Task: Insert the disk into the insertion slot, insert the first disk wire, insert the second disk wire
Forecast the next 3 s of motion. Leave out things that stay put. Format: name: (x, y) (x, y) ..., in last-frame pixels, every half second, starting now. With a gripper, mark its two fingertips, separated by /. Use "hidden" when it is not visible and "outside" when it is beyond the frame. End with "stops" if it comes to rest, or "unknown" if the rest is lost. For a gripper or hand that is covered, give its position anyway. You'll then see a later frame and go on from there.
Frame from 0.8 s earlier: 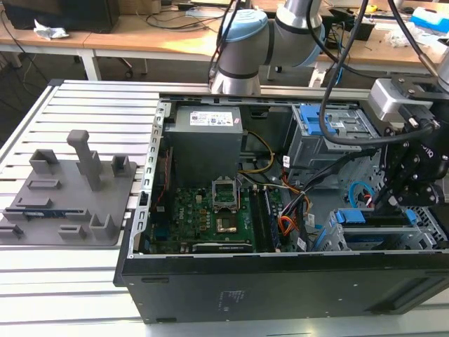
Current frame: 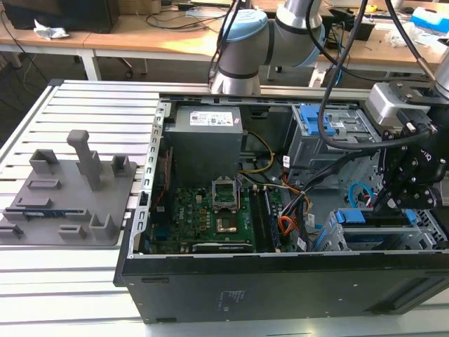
gripper: (379, 205)/(380, 209) (377, 207)/(379, 211) (378, 205)/(381, 211) (390, 181)/(398, 197) (393, 174)/(403, 190) (394, 174)/(403, 190) (397, 180)/(399, 184)

